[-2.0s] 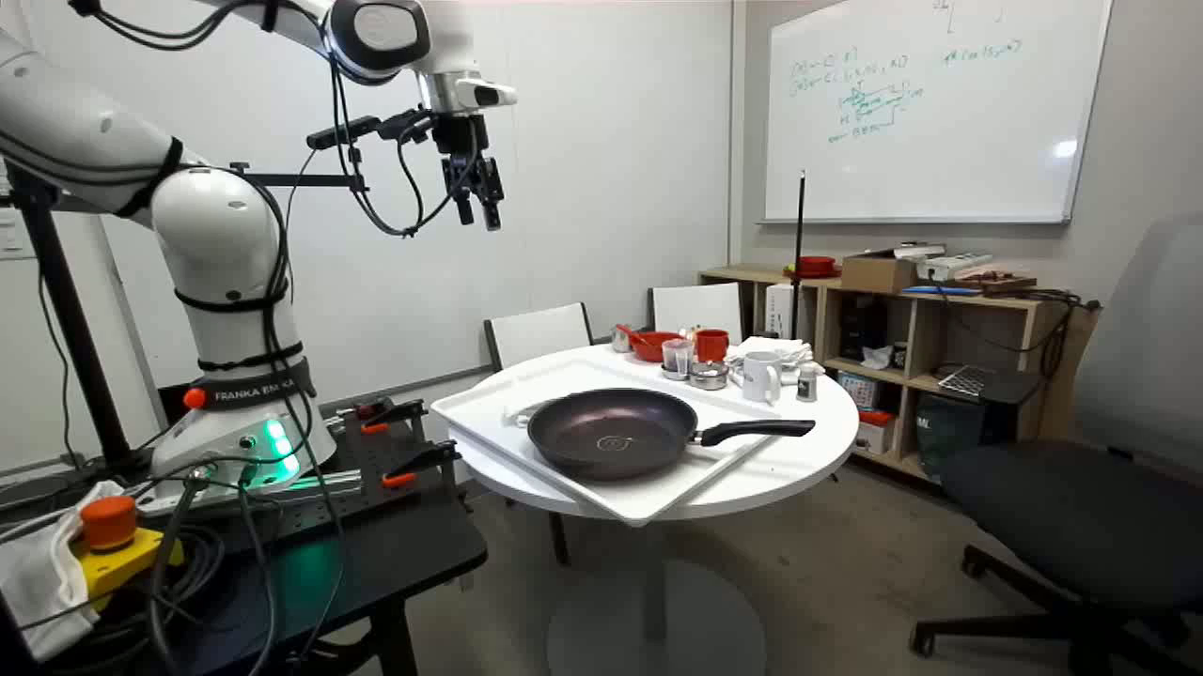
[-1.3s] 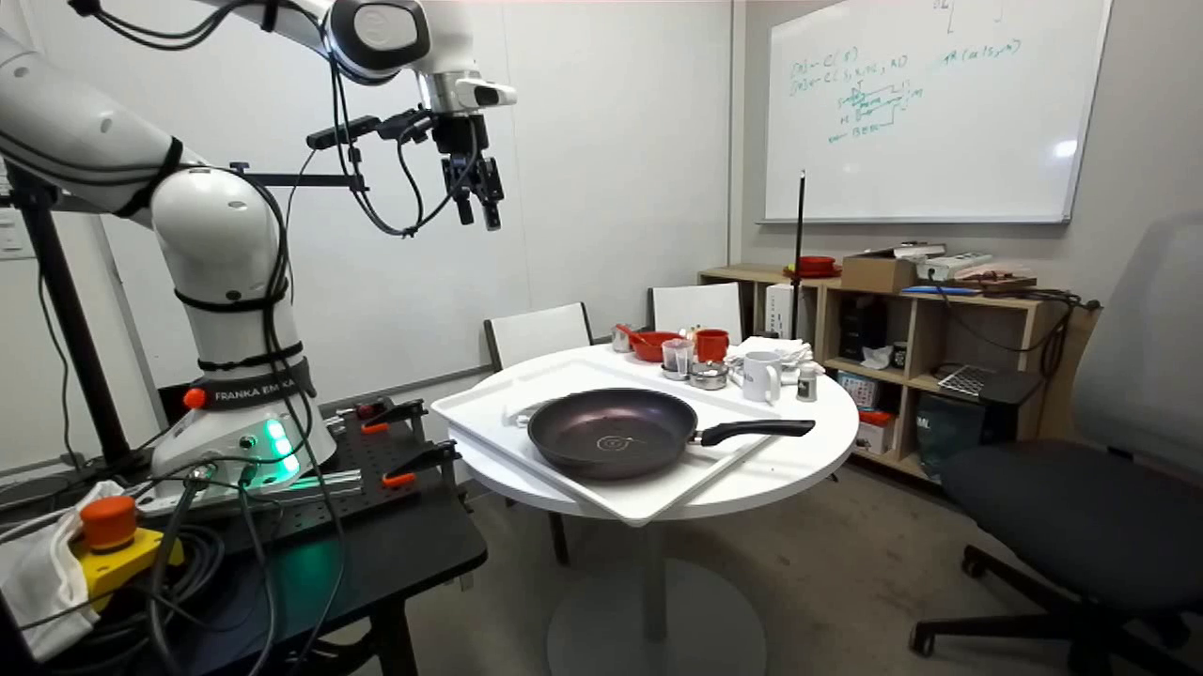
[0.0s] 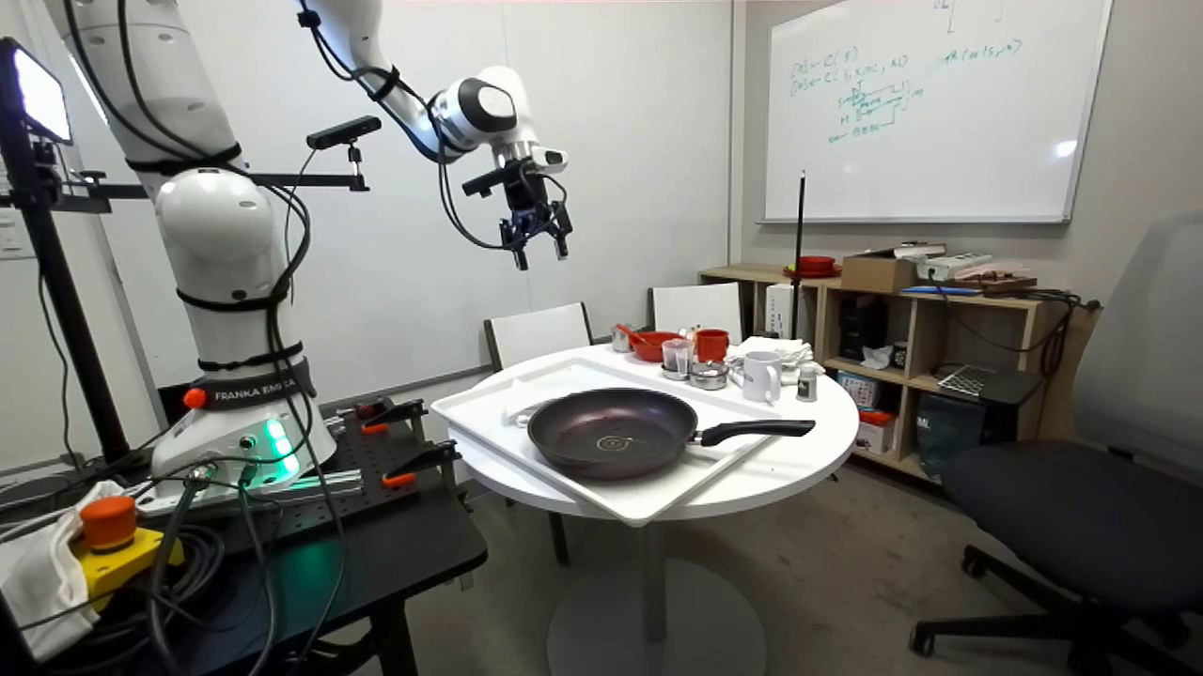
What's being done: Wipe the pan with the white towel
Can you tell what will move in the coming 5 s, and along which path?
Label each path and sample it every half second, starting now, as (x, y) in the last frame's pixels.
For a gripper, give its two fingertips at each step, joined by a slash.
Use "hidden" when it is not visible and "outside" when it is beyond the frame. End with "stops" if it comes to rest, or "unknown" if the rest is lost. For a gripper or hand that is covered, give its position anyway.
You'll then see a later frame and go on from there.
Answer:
gripper: (563, 260)/(527, 271) (572, 290)/(534, 299) (566, 319)/(525, 319) (567, 327)/(526, 325) (567, 329)/(526, 327) (560, 360)/(520, 356) (562, 393)/(522, 390) (566, 399)/(526, 400) (576, 391)/(538, 398) (591, 380)/(556, 389) (587, 381)/(552, 389)

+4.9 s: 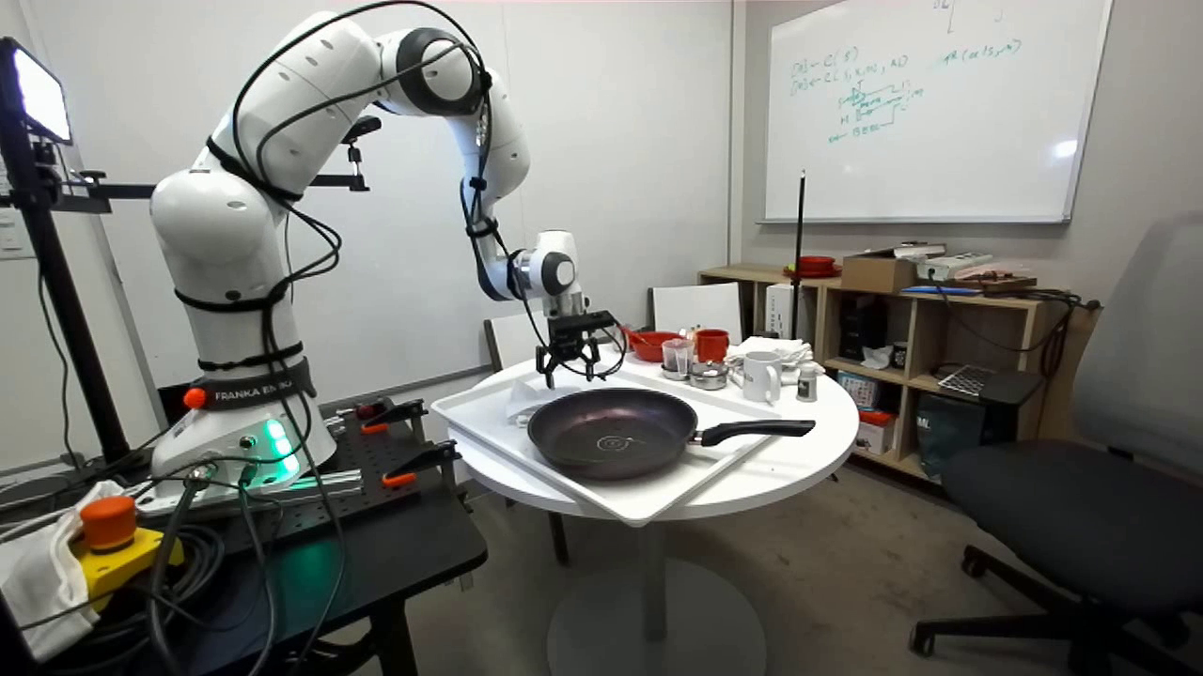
gripper: (588, 381)/(554, 390) (580, 380)/(545, 386) (582, 381)/(545, 386) (586, 386)/(548, 386) (586, 391)/(548, 389) (582, 405)/(544, 400) (580, 406)/(550, 402) (571, 405)/(562, 404) (564, 403)/(563, 403) (548, 382)/(547, 382) (547, 352)/(546, 352)

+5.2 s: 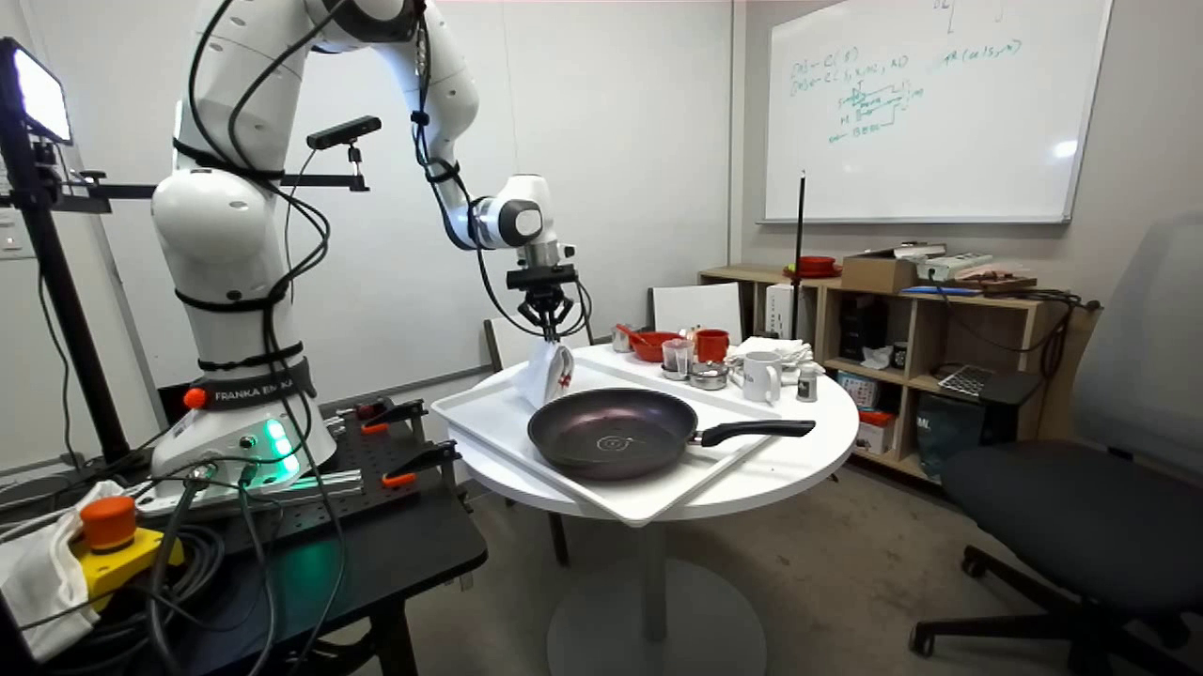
white towel with red print: (545, 376) (561, 370) (560, 361) (564, 334) (573, 332) (557, 369) (538, 396) (562, 394) (576, 402) (588, 411) (600, 422)
gripper: (553, 342)/(551, 342) (566, 332)/(565, 332) (565, 322)/(564, 322) (563, 297)/(562, 297) (574, 292)/(573, 292) (561, 323)/(560, 322) (536, 354)/(535, 353) (557, 350)/(556, 349) (576, 354)/(575, 353) (590, 377)/(589, 376) (602, 403)/(601, 402)

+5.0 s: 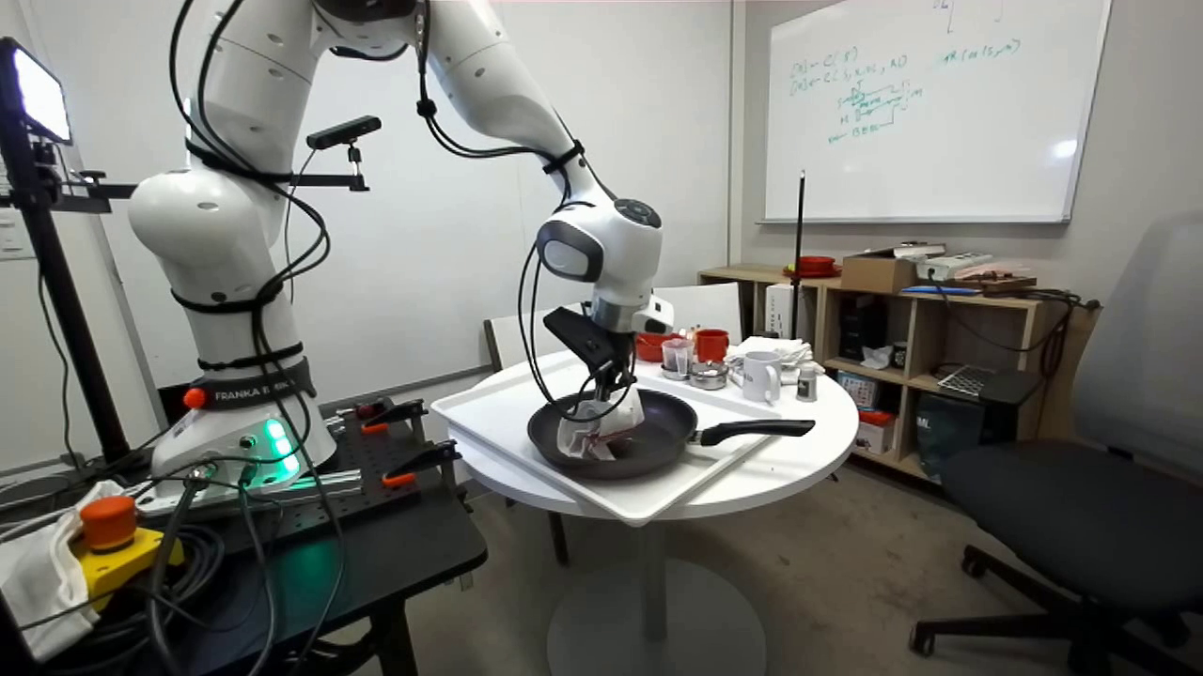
gripper: (602, 403)/(601, 402) (606, 428)/(605, 427) (603, 443)/(602, 442) (600, 442)/(583, 437) (598, 439)/(562, 430) (597, 440)/(560, 431) (596, 443)/(575, 438) (589, 441)/(583, 439) (589, 435)/(585, 434) (595, 420)/(590, 419) (606, 420)/(601, 419)

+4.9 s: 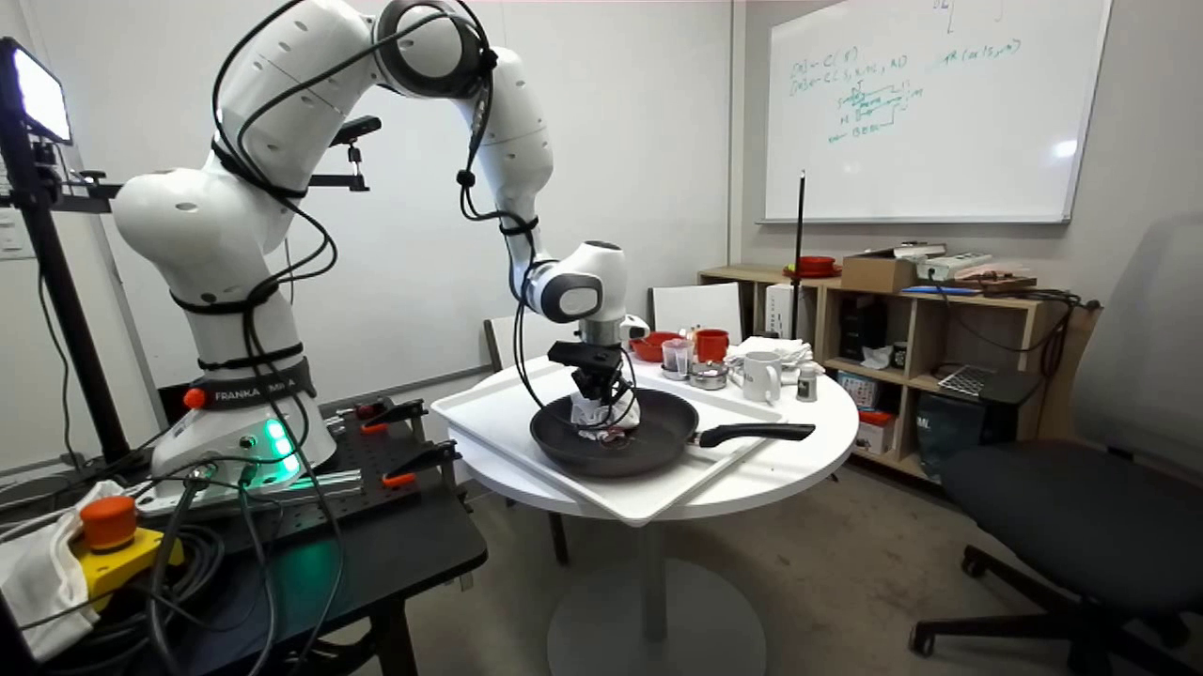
white towel with red print: (605, 415) (623, 421) (639, 430) (637, 431) (635, 431) (633, 432) (629, 434) (617, 434) (602, 433) (584, 430) (573, 429)
gripper: (604, 420)/(599, 418) (622, 427)/(618, 426) (640, 440)/(636, 438) (642, 445)/(637, 442) (634, 438)/(629, 436) (634, 442)/(629, 439) (631, 444)/(626, 442) (618, 444)/(612, 443) (604, 442)/(599, 442) (582, 438)/(577, 438) (572, 437)/(567, 436)

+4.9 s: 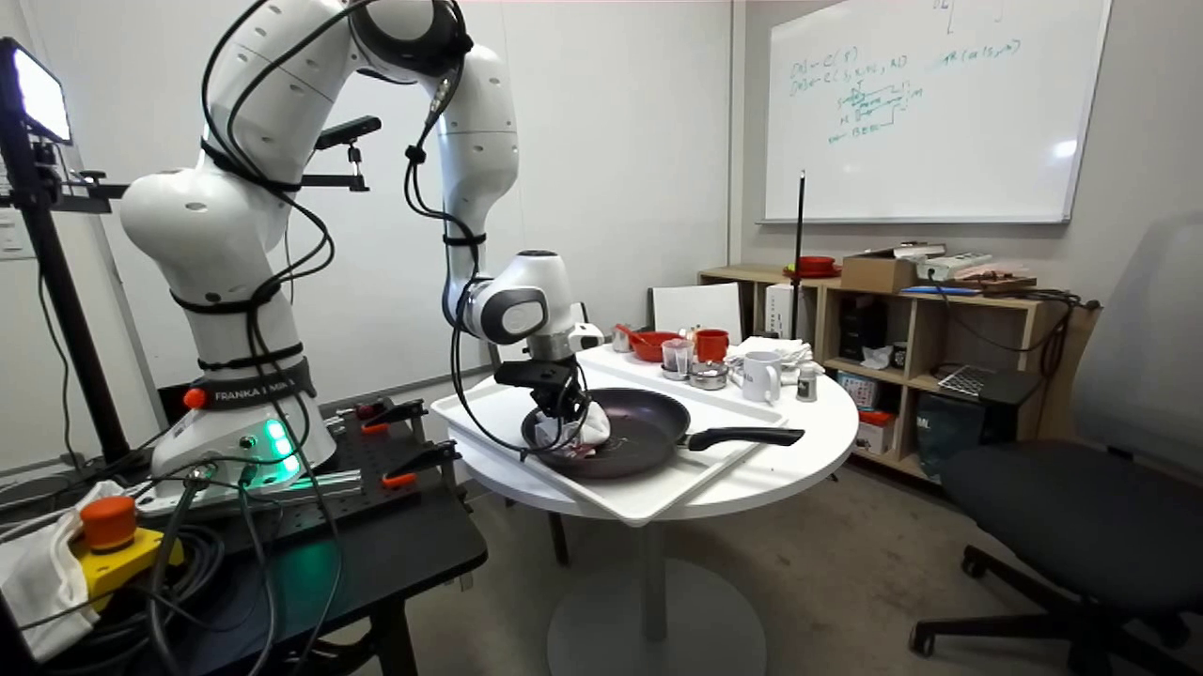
white towel with red print: (571, 428) (586, 436) (613, 443) (622, 443) (641, 438) (650, 432) (650, 430) (642, 424) (630, 417) (612, 414) (628, 421)
gripper: (571, 437)/(567, 436) (587, 447)/(582, 446) (614, 463)/(609, 461) (623, 463)/(618, 462) (643, 454)/(639, 452) (657, 448)/(653, 446) (660, 445)/(655, 443) (649, 438)/(644, 436) (628, 425)/(624, 425) (612, 420)/(607, 420) (624, 427)/(620, 427)

